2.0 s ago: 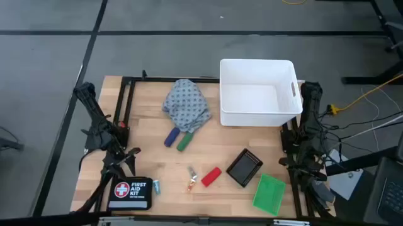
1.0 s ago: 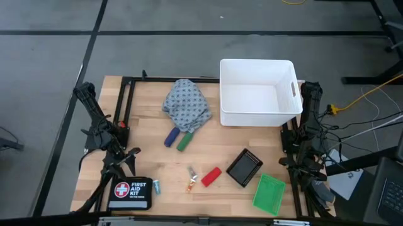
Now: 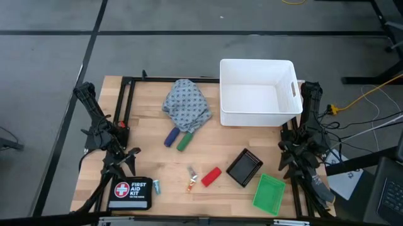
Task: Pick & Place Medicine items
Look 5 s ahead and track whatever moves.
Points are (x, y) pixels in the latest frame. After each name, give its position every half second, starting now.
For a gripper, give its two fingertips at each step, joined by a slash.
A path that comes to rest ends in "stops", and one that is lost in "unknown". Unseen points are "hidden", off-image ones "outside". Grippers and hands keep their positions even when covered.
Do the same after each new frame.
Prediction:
blue bandage roll: (172, 137) (172, 137) (172, 137) (172, 137) (172, 137) (172, 137) (172, 137) (173, 138) (178, 139) (192, 143) (216, 151)
robot's left gripper: (135, 178)/(127, 182) (148, 154)/(145, 163) (148, 122)/(151, 131) (148, 137)/(147, 146) (152, 139)/(150, 149) (172, 137)/(172, 146) (170, 129)/(172, 136) (173, 133)/(177, 141) (175, 137)/(177, 142) (190, 137)/(190, 141) (215, 149)/(214, 154)
robot's right gripper: (284, 179)/(279, 171) (283, 178)/(278, 170) (282, 173)/(278, 164) (278, 158)/(275, 148) (279, 154)/(275, 143) (255, 141)/(254, 131) (237, 139)/(238, 129) (233, 139)/(235, 130) (233, 139)/(234, 130) (245, 151)/(244, 141) (264, 157)/(262, 146)

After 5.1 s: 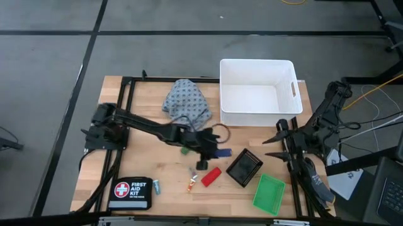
blue bandage roll: (220, 153) (238, 165) (246, 164) (242, 162) (242, 168) (240, 172) (240, 172) (239, 172) (239, 172) (239, 172) (243, 171)
red bandage roll: (211, 176) (211, 176) (211, 176) (211, 176) (211, 176) (211, 176) (211, 176) (211, 176) (212, 176) (214, 176) (223, 170)
robot's left gripper: (220, 152)/(219, 157) (236, 164)/(234, 169) (244, 160)/(241, 168) (244, 157)/(244, 164) (247, 159)/(245, 170) (226, 160)/(224, 170) (218, 162)/(219, 173) (215, 166)/(219, 176) (213, 169)/(218, 177) (215, 172)/(219, 179) (227, 167)/(228, 171)
robot's right gripper: (265, 155)/(263, 144) (266, 154)/(264, 144) (266, 153)/(264, 143) (266, 154)/(264, 144) (266, 155)/(263, 144) (259, 170)/(256, 159) (259, 174)/(256, 164) (263, 181)/(258, 171) (269, 189)/(262, 180) (268, 188)/(261, 178) (265, 184)/(259, 173)

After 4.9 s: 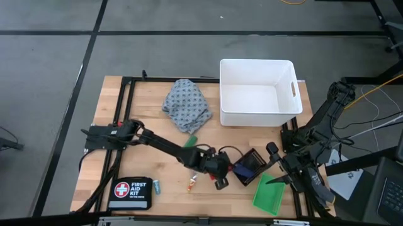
red bandage roll: (221, 172) (229, 161) (247, 155) (250, 158) (252, 160) stops
green bandage roll: (189, 145) (189, 145) (189, 145) (189, 145) (189, 145) (189, 145) (189, 145) (189, 145) (189, 145) (195, 145) (212, 150)
robot's left gripper: (226, 170)/(227, 173) (234, 158)/(235, 162) (254, 155)/(254, 158) (258, 157)/(258, 164) (258, 157)/(258, 167) (219, 150)/(221, 161) (195, 147)/(200, 155) (191, 147)/(197, 155) (184, 144)/(190, 151) (190, 144)/(195, 150) (211, 152)/(213, 155)

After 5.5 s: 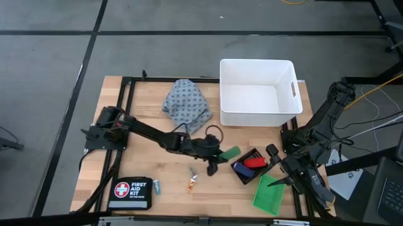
green bandage roll: (229, 154) (243, 154) (251, 154) (251, 157) (252, 160) (252, 161) (247, 150) (239, 136) (237, 135) (241, 141) (244, 147)
robot's left gripper: (228, 155)/(228, 159) (245, 155)/(245, 159) (249, 154)/(250, 158) (248, 158)/(249, 162) (249, 159)/(250, 165) (250, 158)/(250, 167) (241, 154)/(241, 165) (229, 148)/(231, 159) (233, 131)/(236, 140) (233, 136)/(236, 144) (235, 145)/(235, 145)

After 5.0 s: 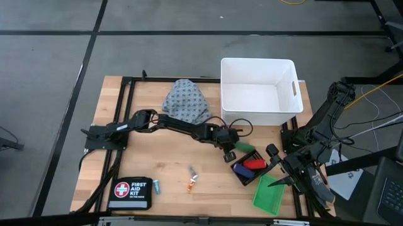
green bandage roll: (244, 147) (243, 149) (244, 150) (244, 152) (244, 152) (245, 150) (244, 148) (244, 155) (245, 163) stops
robot's left gripper: (235, 145)/(235, 145) (235, 153)/(235, 158) (238, 140)/(240, 149) (239, 145)/(241, 153) (239, 149)/(240, 156) (239, 150)/(240, 150) (238, 148)/(238, 148) (237, 148)/(237, 148) (237, 166)/(237, 166) (238, 163)/(238, 163) (235, 163)/(235, 163)

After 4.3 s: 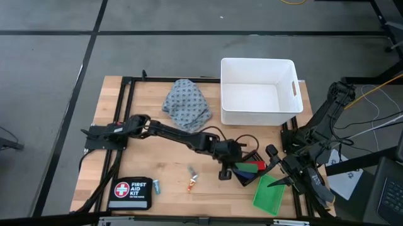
robot's left gripper: (238, 166)/(238, 167) (235, 163)/(235, 164) (236, 160)/(236, 160) (242, 162)/(242, 163) (242, 163)/(242, 164) (245, 162)/(241, 169) (246, 153)/(243, 162) (214, 182)/(212, 190) (201, 188)/(202, 197) (182, 185)/(185, 193) (160, 187)/(161, 194)
robot's right gripper: (267, 186)/(260, 177) (267, 186)/(260, 176) (266, 185)/(259, 175) (266, 185)/(260, 175) (266, 185)/(260, 175) (266, 185)/(260, 175) (266, 185)/(260, 175) (252, 178)/(248, 168) (218, 176)/(217, 166) (202, 174)/(202, 166) (202, 176)/(202, 168)

